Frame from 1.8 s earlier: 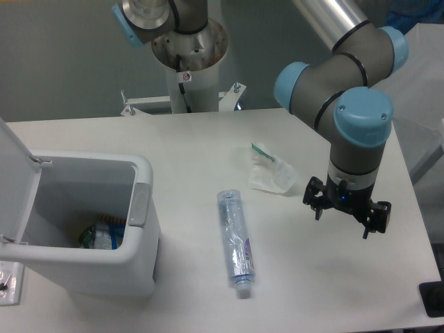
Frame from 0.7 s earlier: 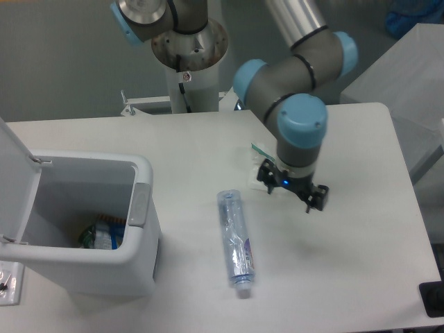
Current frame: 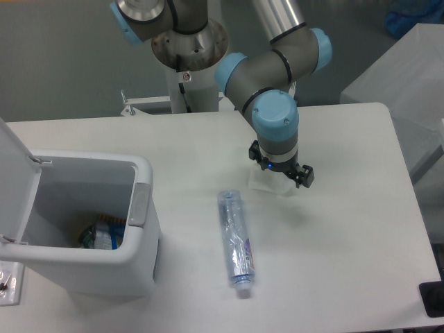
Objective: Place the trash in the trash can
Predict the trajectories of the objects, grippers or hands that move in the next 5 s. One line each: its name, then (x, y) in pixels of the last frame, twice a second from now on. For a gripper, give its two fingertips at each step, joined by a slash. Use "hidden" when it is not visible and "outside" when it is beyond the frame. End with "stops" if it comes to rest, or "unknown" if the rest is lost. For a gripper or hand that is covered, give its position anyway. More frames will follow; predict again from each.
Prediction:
white plastic wrapper with green print: (271, 171) (271, 171) (271, 171) (272, 173) (277, 176) (284, 182) (280, 193) (238, 189) (173, 182) (109, 186) (97, 216)
gripper: (300, 183)/(267, 167) (298, 180)/(267, 165) (303, 179)/(272, 164) (291, 172)/(272, 163) (288, 169)/(287, 169) (297, 170)/(296, 170) (293, 196)/(293, 196) (244, 177)/(244, 177) (182, 173)/(182, 173) (125, 175)/(119, 171) (124, 196)/(80, 159)

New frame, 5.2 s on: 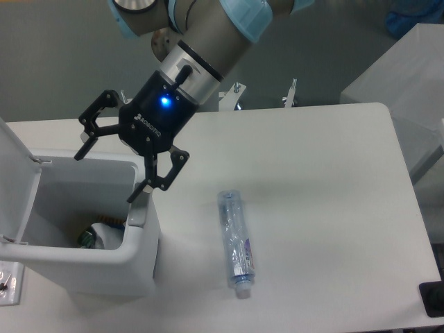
gripper: (127, 197)/(80, 158) (182, 217)/(132, 184) (286, 251)/(240, 238) (294, 270)/(251, 266) (279, 278)/(238, 278) (263, 279)/(223, 282) (257, 281)/(220, 283) (249, 281)/(229, 283) (246, 282)/(231, 283) (246, 288)/(233, 289) (266, 289)/(251, 291)

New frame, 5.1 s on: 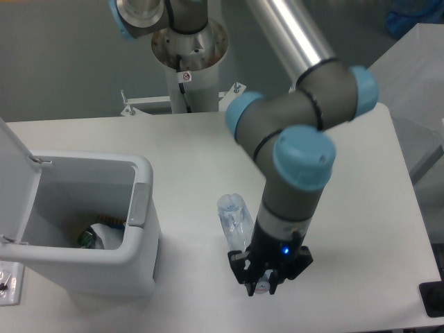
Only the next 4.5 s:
clear plastic water bottle: (244, 241) (230, 237) (203, 215) (184, 200) (128, 185) (99, 197) (78, 219) (76, 227) (75, 233) (75, 233)
gripper: (268, 290)/(253, 292) (257, 280)/(239, 277) (224, 237)/(204, 228) (210, 222)/(189, 212) (151, 200)/(129, 187) (99, 226)/(78, 214) (75, 246)/(49, 230) (95, 230)/(43, 194) (199, 207)/(142, 178) (298, 187)/(244, 174)

